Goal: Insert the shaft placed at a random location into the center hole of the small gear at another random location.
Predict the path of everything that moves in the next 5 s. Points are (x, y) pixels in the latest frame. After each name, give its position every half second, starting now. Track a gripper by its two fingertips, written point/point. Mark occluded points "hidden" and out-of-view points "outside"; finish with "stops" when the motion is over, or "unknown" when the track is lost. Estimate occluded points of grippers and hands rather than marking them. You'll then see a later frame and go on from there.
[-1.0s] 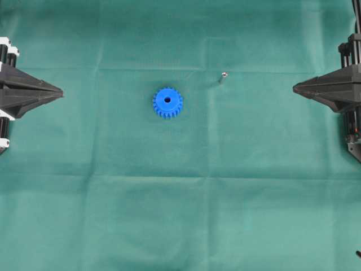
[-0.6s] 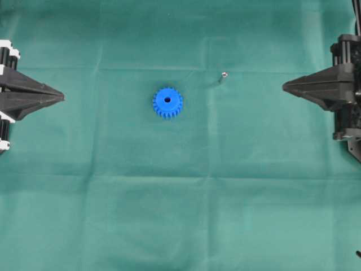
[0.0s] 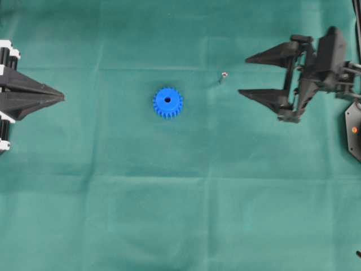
small metal shaft: (223, 78) (223, 78) (223, 78) (223, 77) (226, 73) (220, 72) (198, 80) (176, 88) (162, 93) stops
robot's right gripper: (237, 92)/(243, 58) (217, 84)/(226, 57) (215, 82)/(224, 57) (218, 73)/(220, 69) (220, 69)/(222, 64) (223, 65)/(225, 61) (199, 76)/(200, 71) (160, 90)/(161, 85) (155, 92)/(155, 87) stops

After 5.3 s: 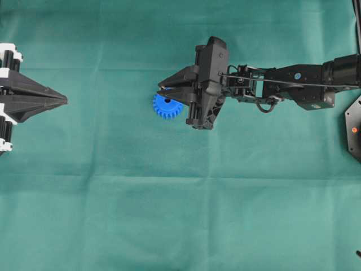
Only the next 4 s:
small metal shaft: (162, 92) (164, 93) (164, 94) (165, 93) (165, 95) (166, 98) (167, 100) stops
robot's right gripper: (155, 91)/(155, 86) (156, 93)/(157, 87) (155, 93)/(156, 88) (158, 91)/(158, 86) (157, 94)/(158, 89) (158, 98)/(159, 93) (159, 100)/(160, 95) (157, 110)/(161, 84) (162, 103)/(165, 79)

